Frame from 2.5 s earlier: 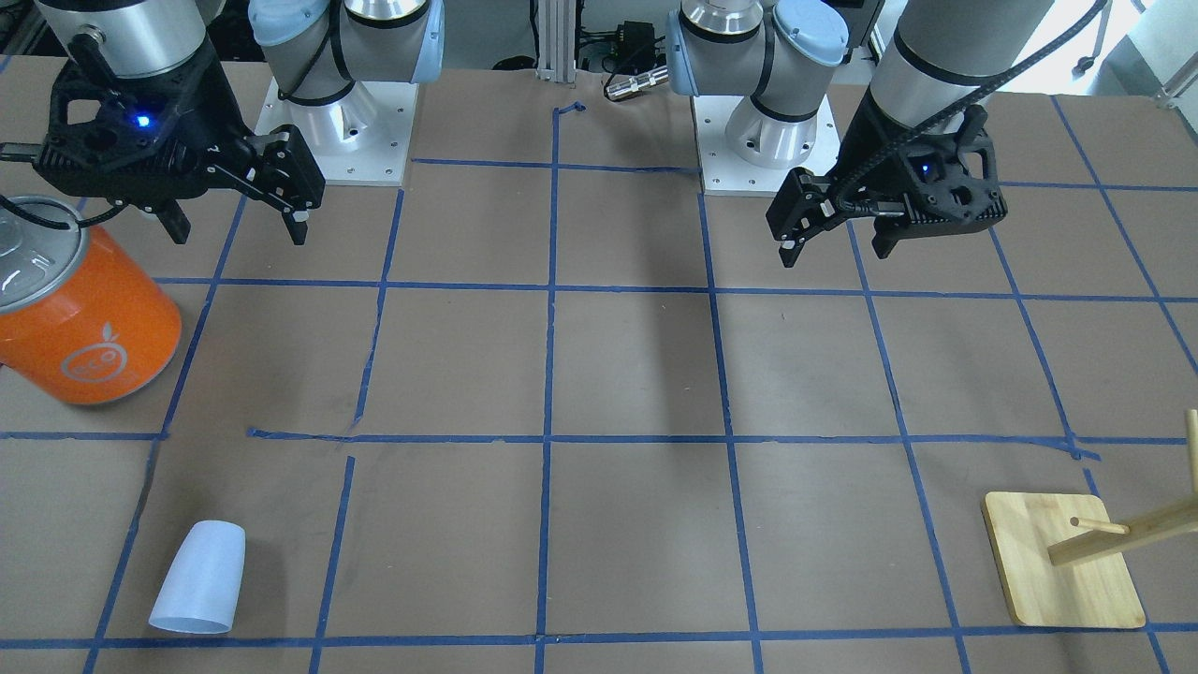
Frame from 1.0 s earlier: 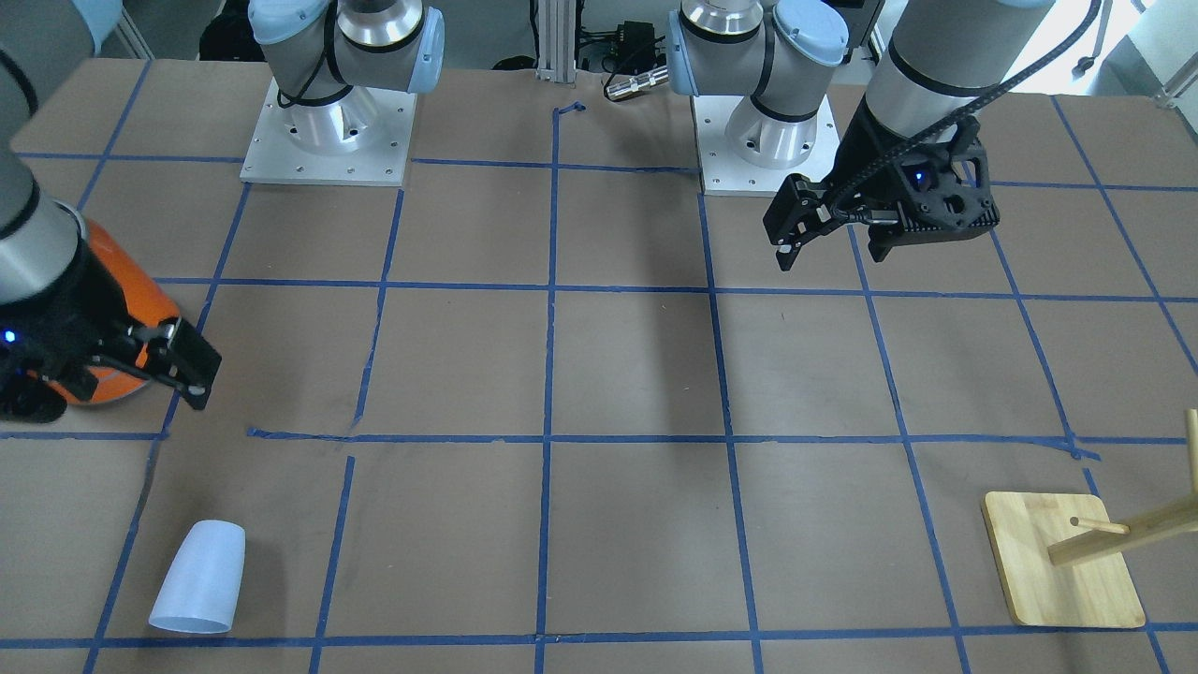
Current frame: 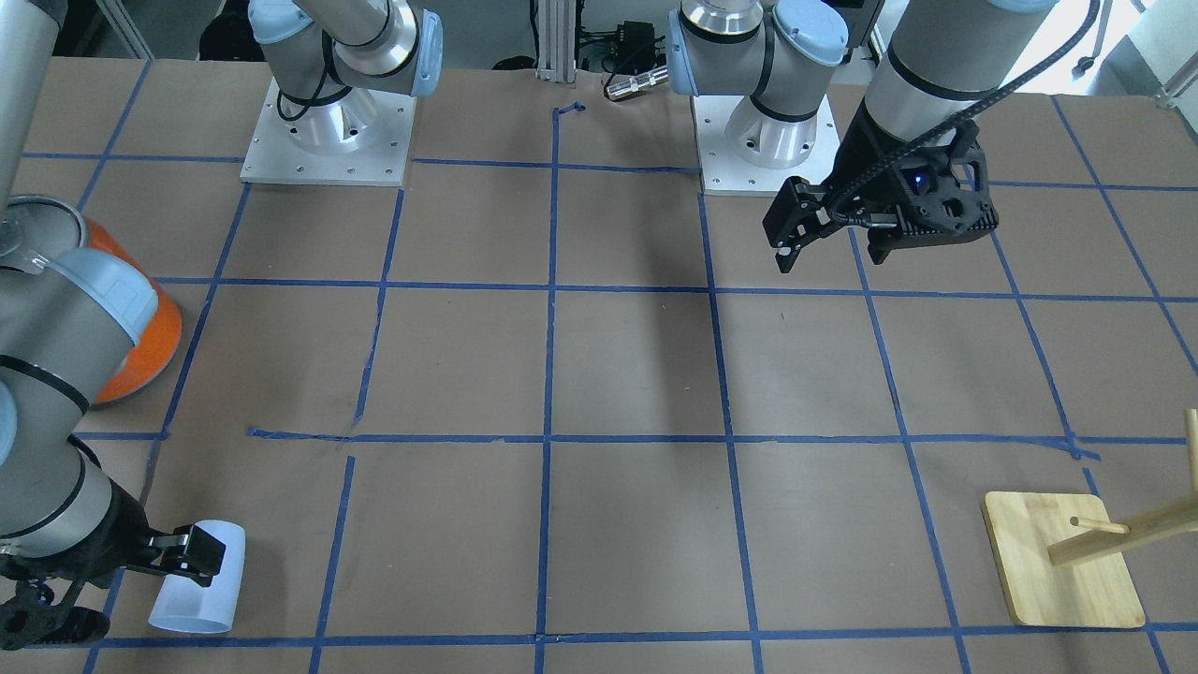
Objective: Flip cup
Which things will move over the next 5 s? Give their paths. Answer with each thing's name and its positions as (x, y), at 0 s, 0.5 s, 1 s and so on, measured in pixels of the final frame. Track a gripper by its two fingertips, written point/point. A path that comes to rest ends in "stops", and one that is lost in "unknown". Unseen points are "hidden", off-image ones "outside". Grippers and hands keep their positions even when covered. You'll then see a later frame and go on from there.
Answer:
pale blue cup: (198, 577) (198, 577) (198, 577) (198, 577) (197, 574) (226, 558) (321, 526) (418, 490) (515, 454) (558, 438) (574, 435)
robot's right gripper: (204, 577)/(112, 578) (218, 589)/(131, 590) (233, 599)/(150, 600) (242, 609)/(161, 610) (222, 607)/(192, 608) (218, 598)/(193, 599) (335, 556)/(310, 564) (489, 500)/(469, 513) (557, 460)/(542, 475) (596, 435)/(588, 452) (602, 440)/(601, 459)

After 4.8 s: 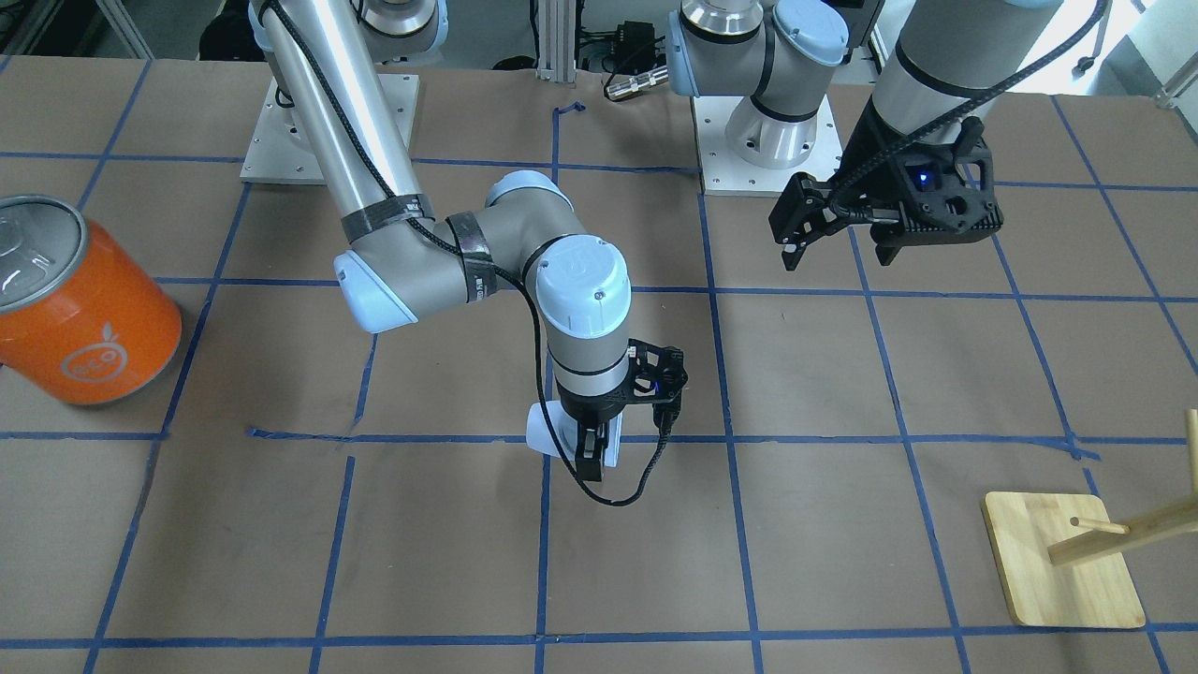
pale blue cup: (573, 433) (575, 439) (578, 445) (580, 451) stops
robot's left gripper: (873, 264)/(788, 268) (872, 264)/(787, 268) (871, 264)/(787, 267) (871, 264)/(786, 268) (870, 265)/(786, 268) (869, 266)/(785, 269) (868, 268)/(784, 271) (862, 276)/(780, 279) (815, 335)/(740, 335) (762, 397)/(694, 395) (708, 441)/(643, 438)
robot's right gripper: (600, 433)/(597, 451) (609, 452)/(610, 470) (607, 450)/(608, 468) (605, 448)/(605, 465) (605, 444)/(605, 468) (609, 427)/(609, 478) (618, 423)/(616, 477) (601, 411)/(589, 469) (538, 366)/(501, 434) (460, 320)/(382, 379) (371, 262)/(268, 296)

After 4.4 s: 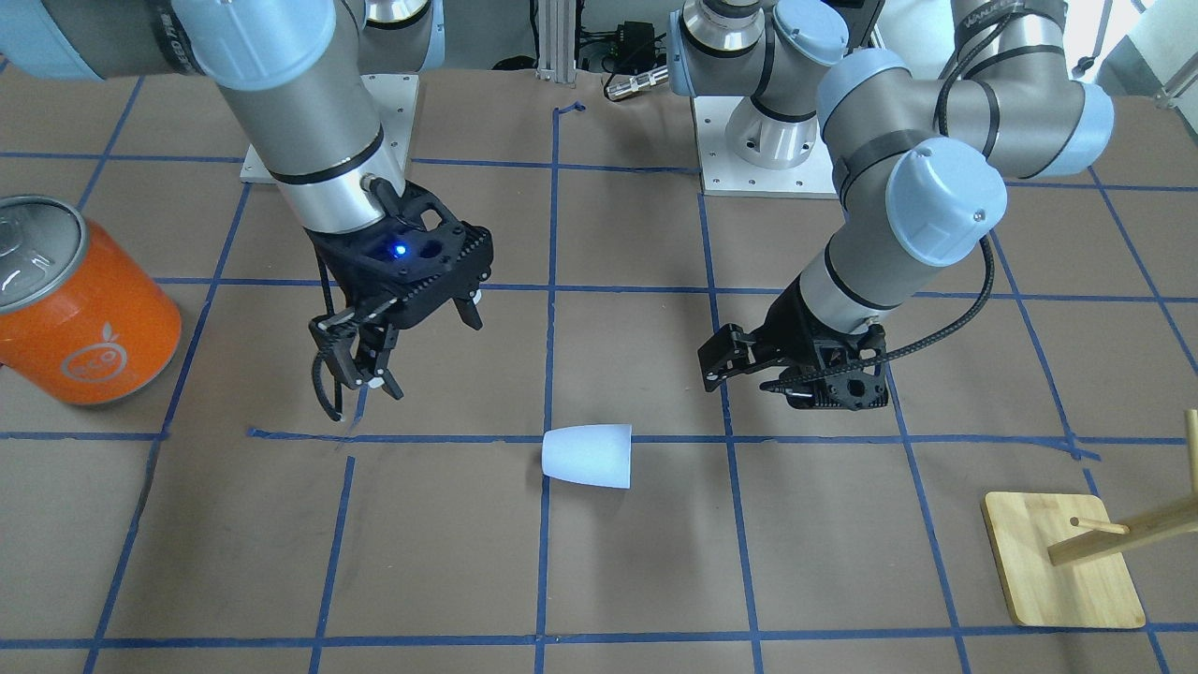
pale blue cup: (588, 455) (588, 455) (588, 455) (588, 455) (589, 459) (627, 475) (709, 496) (814, 515) (858, 526) stops
robot's left gripper: (777, 388)/(708, 386) (718, 431)/(654, 429) (663, 454)/(602, 450) (636, 457)/(576, 451) (609, 461)/(567, 456) (607, 481)/(591, 480) (660, 501)/(655, 501) (765, 524)/(759, 524) (849, 545)/(844, 546) (841, 550)/(837, 550) (849, 546)/(828, 548)
robot's right gripper: (473, 328)/(403, 391) (384, 271)/(284, 309) (344, 256)/(236, 272) (320, 235)/(213, 236) (314, 228)/(210, 221) (310, 228)/(205, 221) (306, 230)/(201, 222) (273, 224)/(167, 210) stops

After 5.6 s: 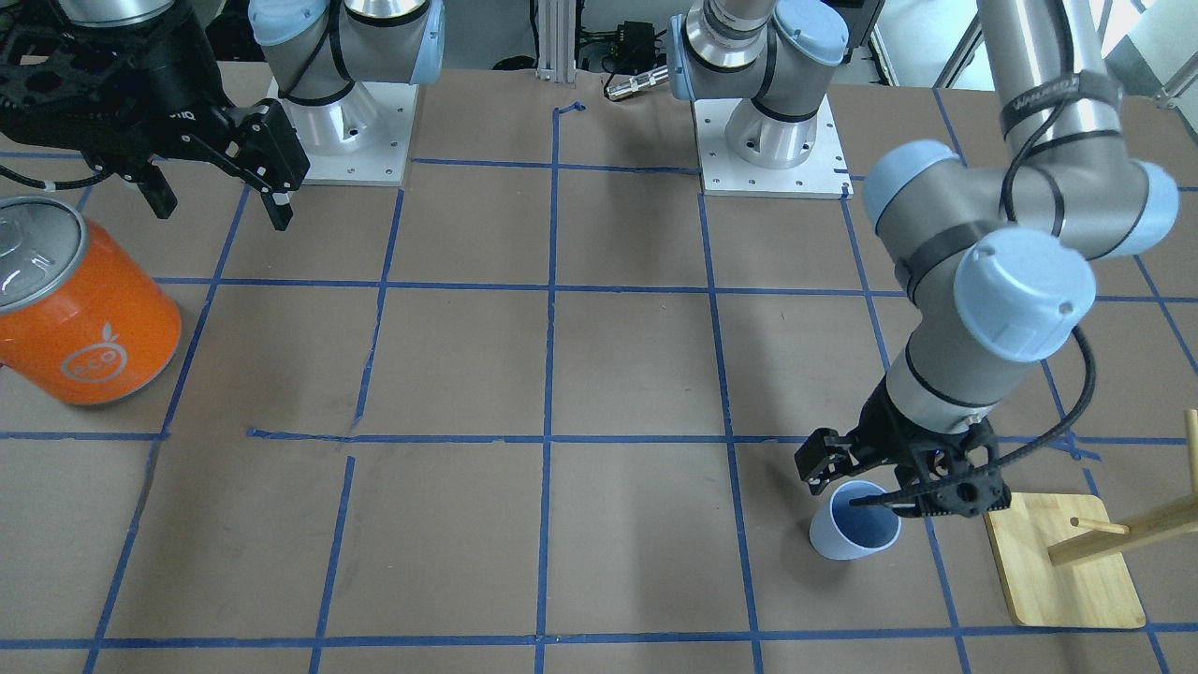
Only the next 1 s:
robot's left gripper: (891, 488)/(812, 494) (918, 353)/(829, 357) (886, 286)/(797, 284)

